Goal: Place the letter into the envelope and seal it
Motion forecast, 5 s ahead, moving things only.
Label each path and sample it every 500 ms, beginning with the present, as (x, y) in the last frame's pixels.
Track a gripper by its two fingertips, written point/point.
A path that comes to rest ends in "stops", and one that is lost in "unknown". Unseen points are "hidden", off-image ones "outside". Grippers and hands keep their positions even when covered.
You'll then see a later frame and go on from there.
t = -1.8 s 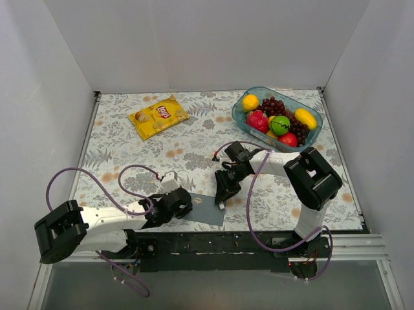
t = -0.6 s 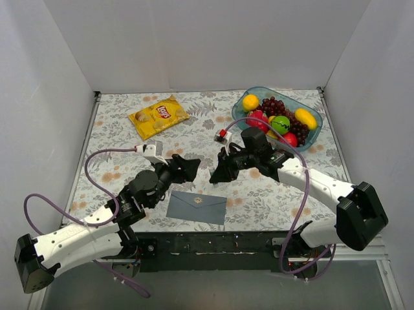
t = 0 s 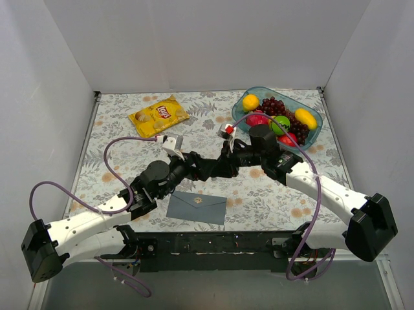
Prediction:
green and white glue stick: hidden hidden hidden (210, 166) (210, 166) (209, 165) (209, 164) hidden (214, 165) (216, 171) (217, 174)
robot's left gripper: (201, 156)/(217, 160) (209, 159)/(217, 162) (214, 160)/(218, 162) (207, 153)/(211, 154) (205, 150)/(209, 151) (204, 150)/(208, 151) (204, 148)/(208, 149) (190, 140)/(211, 144) (200, 145)/(211, 161) (210, 156)/(215, 169) (216, 163)/(218, 172)
robot's right gripper: (208, 173)/(208, 170) (208, 174)/(209, 171) (209, 172)/(210, 170) (206, 167)/(207, 163) (205, 163)/(207, 159) (204, 163)/(205, 160) (204, 160)/(205, 157) (207, 159)/(208, 156) (211, 165)/(211, 162) (213, 173)/(212, 169) (214, 174)/(213, 170)

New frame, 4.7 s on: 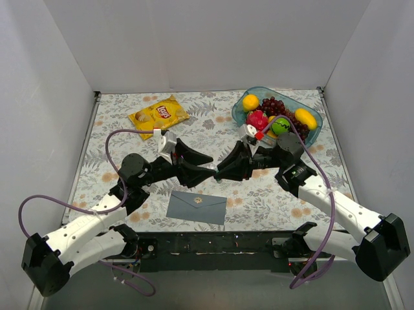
green and white glue stick: (217, 174) (217, 174) (217, 174) (216, 163) (216, 151) (216, 142) (218, 154) (221, 164) stops
robot's left gripper: (213, 159)/(216, 170) (216, 163)/(218, 172) (218, 165)/(219, 171) (219, 165)/(220, 170) (212, 143)/(215, 146) (197, 123)/(215, 126) (201, 129)/(212, 145) (212, 140)/(217, 152) (217, 142)/(221, 155) (221, 151)/(221, 155) (222, 151)/(223, 155)
robot's right gripper: (214, 174)/(213, 170) (214, 175)/(213, 171) (214, 176)/(213, 172) (214, 176)/(213, 172) (211, 155)/(212, 152) (212, 141)/(214, 139) (216, 155)/(216, 151) (218, 164)/(217, 159) stops

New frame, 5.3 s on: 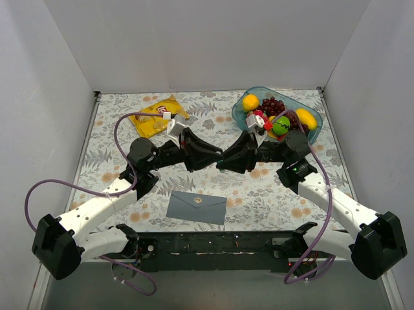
green and white glue stick: (221, 162) (221, 162) (218, 148) hidden (223, 138) (221, 146) (218, 158) (219, 160) (219, 155) (220, 138) (222, 136)
robot's left gripper: (223, 152)/(224, 155) (223, 152)/(224, 156) (219, 139)/(222, 142) (215, 123)/(220, 124) (191, 122)/(214, 131) (205, 133)/(218, 155) (216, 144)/(221, 157) (223, 147)/(225, 156) (224, 149)/(225, 154) (217, 119)/(221, 121) (207, 121)/(218, 133)
robot's right gripper: (216, 165)/(215, 158) (216, 165)/(216, 163) (213, 154)/(214, 151) (209, 137)/(211, 135) (216, 140)/(218, 137) (214, 152)/(215, 149) (214, 162)/(214, 158) (214, 163)/(214, 159) (214, 164)/(214, 160) (212, 134)/(214, 132) (216, 144)/(217, 141)

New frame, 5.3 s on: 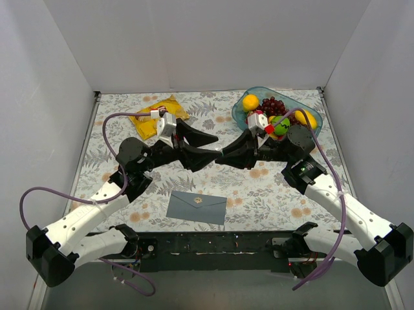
green and white glue stick: (221, 154) (221, 156) (219, 142) (215, 126) (213, 138) hidden hidden (217, 125) (214, 140) hidden hidden
robot's left gripper: (218, 138)/(222, 152) (223, 145)/(224, 152) (217, 128)/(220, 132) (198, 109)/(215, 114) (205, 125)/(215, 136) (217, 139)/(218, 143) (210, 112)/(214, 113) (198, 105)/(217, 113) (219, 129)/(224, 138) stops
robot's right gripper: (215, 158)/(215, 154) (215, 161)/(215, 157) (211, 142)/(212, 139) (212, 121)/(215, 119) (209, 152)/(209, 148) (209, 156)/(209, 152) (208, 126)/(211, 124) (212, 126)/(214, 123) (210, 149)/(210, 145) stops

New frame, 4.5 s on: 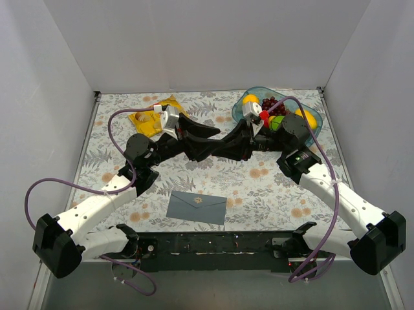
robot's left gripper: (220, 130)/(224, 141) (219, 132)/(222, 140) (219, 124)/(221, 127) (208, 85)/(213, 86) (191, 90)/(218, 97) (159, 95)/(187, 102) (166, 104)/(193, 109) (172, 106)/(197, 113) (189, 119)/(212, 130) stops
robot's right gripper: (211, 151)/(211, 147) (211, 151)/(211, 147) (210, 139)/(211, 135) (202, 101)/(205, 99) (204, 108)/(208, 107) (213, 126)/(214, 126) (222, 124)/(222, 125) (215, 132)/(216, 132) (212, 141)/(214, 139) (213, 145)/(214, 142) (218, 145)/(220, 142)

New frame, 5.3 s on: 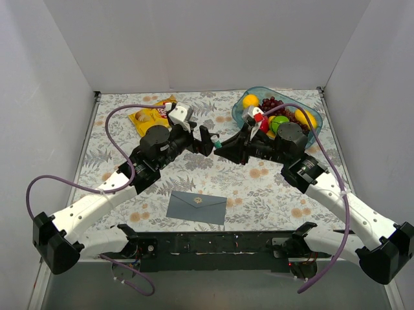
green and white glue stick: (218, 146) (216, 149) (215, 152) (214, 153) (214, 152) (213, 152) (212, 151) (212, 152) (211, 161) (210, 188) (210, 199)
robot's left gripper: (197, 124)/(219, 135) (201, 128)/(221, 141) (201, 131)/(220, 145) (201, 132)/(220, 147) (200, 132)/(220, 145) (199, 131)/(219, 144) (198, 131)/(218, 144) (197, 132)/(217, 145) (197, 133)/(217, 146) (199, 136)/(218, 148) (190, 135)/(212, 143)
robot's right gripper: (215, 150)/(216, 147) (210, 154)/(211, 151) (209, 158)/(210, 155) (209, 159)/(210, 156) (209, 158)/(209, 155) (208, 157)/(209, 154) (207, 157)/(208, 154) (206, 158)/(207, 155) (205, 159)/(207, 156) (206, 160)/(206, 158) (206, 158)/(207, 154)

